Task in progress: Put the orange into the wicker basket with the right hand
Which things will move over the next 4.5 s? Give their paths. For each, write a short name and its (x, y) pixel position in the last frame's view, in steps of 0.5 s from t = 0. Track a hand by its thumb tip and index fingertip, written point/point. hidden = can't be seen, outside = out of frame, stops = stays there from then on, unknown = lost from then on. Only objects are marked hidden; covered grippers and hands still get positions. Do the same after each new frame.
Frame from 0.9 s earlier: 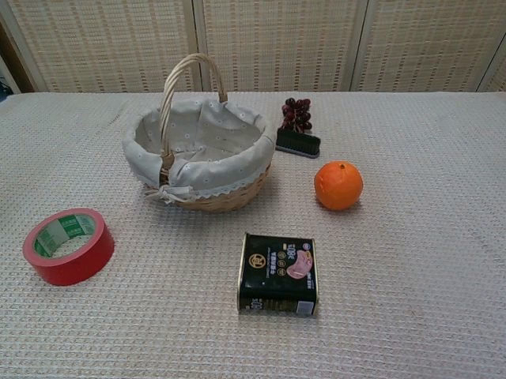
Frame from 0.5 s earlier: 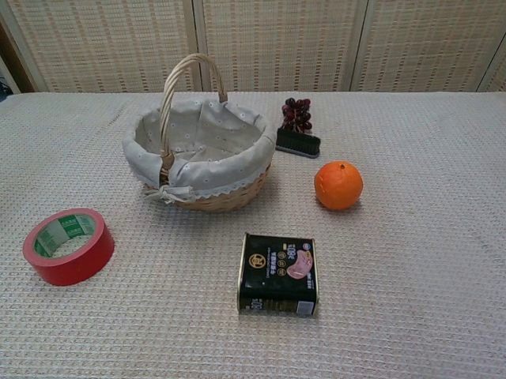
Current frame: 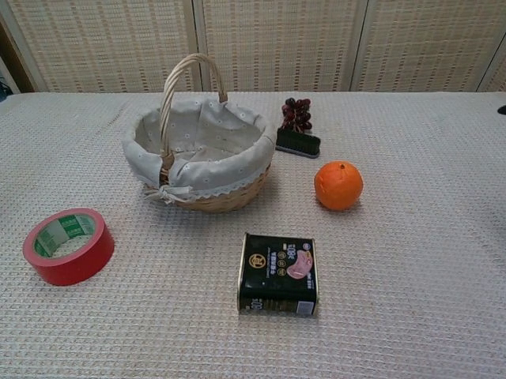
orange: (338, 186) (338, 186) (338, 186) (335, 186) (333, 163) (305, 84) (270, 103) (246, 115) (219, 131) (183, 155)
right hand: (504, 180)/(499, 111) (405, 194)/(393, 126) (342, 205)/(328, 139) (328, 220)/(321, 155) (318, 186)/(315, 128) (287, 111)/(284, 58) (251, 129)/(253, 78) (227, 139)/(231, 79) (229, 138)/(231, 60) (235, 137)/(236, 55)

